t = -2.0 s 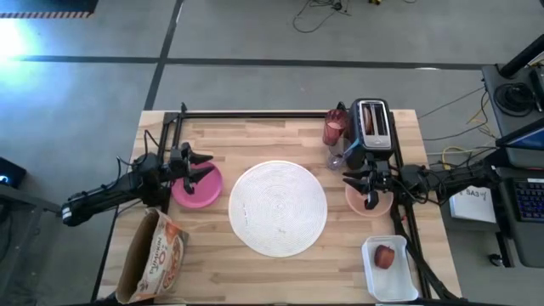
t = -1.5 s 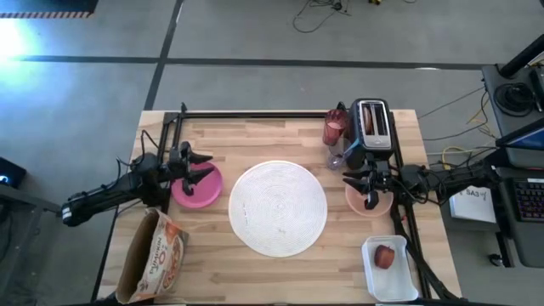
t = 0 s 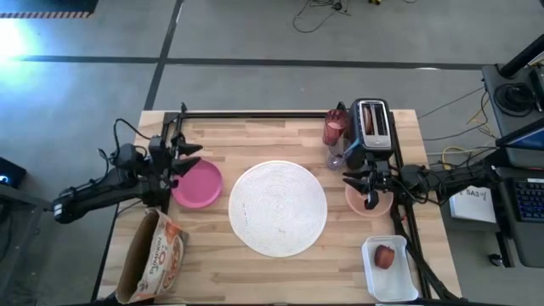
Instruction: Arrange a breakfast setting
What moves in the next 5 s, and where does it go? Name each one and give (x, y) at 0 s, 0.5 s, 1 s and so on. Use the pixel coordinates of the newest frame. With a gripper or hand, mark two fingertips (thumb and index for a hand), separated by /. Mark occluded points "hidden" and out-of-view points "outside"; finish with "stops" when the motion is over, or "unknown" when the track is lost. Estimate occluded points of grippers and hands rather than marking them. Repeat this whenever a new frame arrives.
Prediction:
robot's left gripper: (204, 148)/(202, 158) (203, 171)/(199, 183) (201, 185)/(194, 196) (194, 192)/(185, 199) (187, 199)/(175, 204) (188, 199)/(176, 203) (195, 201)/(180, 205) (204, 201)/(189, 205) (204, 195)/(190, 202) (200, 176)/(195, 188) (193, 163)/(199, 171)

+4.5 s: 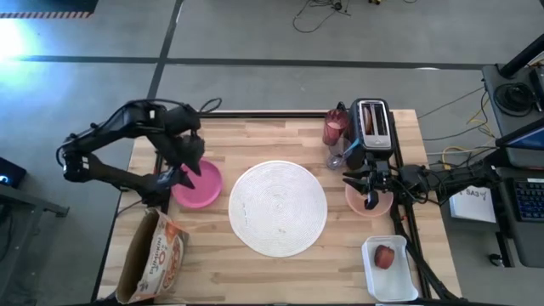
robot's left gripper: (200, 176)/(195, 188) (193, 163)/(199, 171) (188, 159)/(200, 161) (195, 159)/(207, 157) (191, 168)/(204, 167) (189, 187)/(202, 184) (185, 183)/(208, 182) (188, 179)/(210, 179) (194, 186)/(217, 189) (179, 207)/(204, 212) (172, 211)/(196, 216)

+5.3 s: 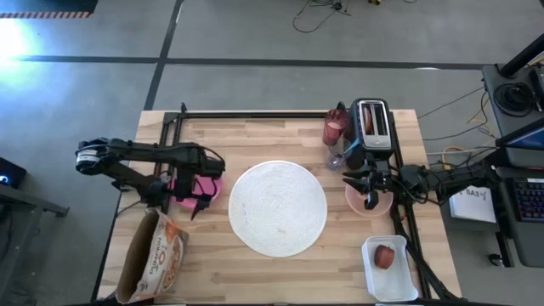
Pumpkin O's cereal bag: (156, 258) (156, 258) (156, 258) (156, 263) (162, 264) (178, 264) (218, 251) (246, 220) (263, 185) (266, 155) (266, 140)
robot's left gripper: (166, 214)/(190, 220) (150, 231)/(176, 238) (156, 233)/(176, 239) (165, 235)/(168, 236) (171, 238)/(171, 238) (182, 239)/(182, 239) (210, 223)/(210, 223) (235, 198)/(235, 198) (247, 167)/(247, 167) (244, 144)/(244, 144) (243, 127)/(243, 127)

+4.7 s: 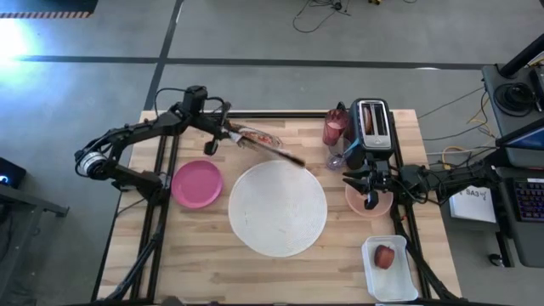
Pumpkin O's cereal bag: (265, 144) (267, 137) (271, 141) (281, 140) (285, 136) (283, 133) (280, 122) (282, 117) (281, 115) (278, 111) (279, 110)
gloved human hand: outside outside outside outside (239, 304)/(234, 298) (231, 304)/(223, 300) (224, 302)/(217, 296) (224, 300)/(217, 292) (224, 296)/(217, 287) (230, 291)/(218, 279) (229, 288)/(214, 272)
robot's left gripper: (243, 135)/(243, 135) (244, 127)/(244, 127) (250, 134)/(250, 134) (259, 135)/(259, 135) (265, 131)/(265, 131) (263, 133)/(263, 133) (260, 129)/(260, 129) (262, 123)/(262, 123) (262, 122)/(261, 121) (259, 125)/(257, 117) (258, 128)/(255, 110)

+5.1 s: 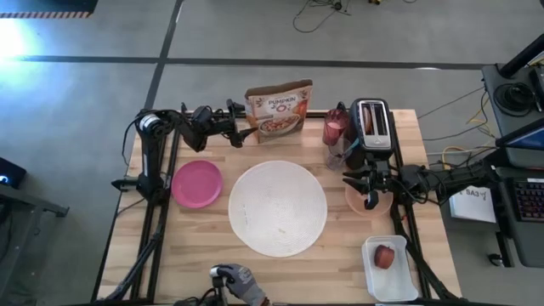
gloved human hand: (229, 287)/(213, 271) (219, 289)/(204, 274) (198, 298)/(184, 284) outside outside (219, 304)/(209, 303) (220, 302)/(204, 297) (219, 298)/(200, 289) (218, 294)/(197, 280) (215, 289)/(194, 270) (211, 286)/(194, 257)
robot's left gripper: (258, 127)/(254, 109) (254, 125)/(250, 105) (245, 117)/(238, 96) (241, 112)/(230, 98) (242, 117)/(227, 123) (239, 112)/(223, 122) (238, 106)/(225, 111) (241, 96)/(230, 103) (236, 91)/(225, 100) (235, 69)/(224, 78) (237, 65)/(239, 73)

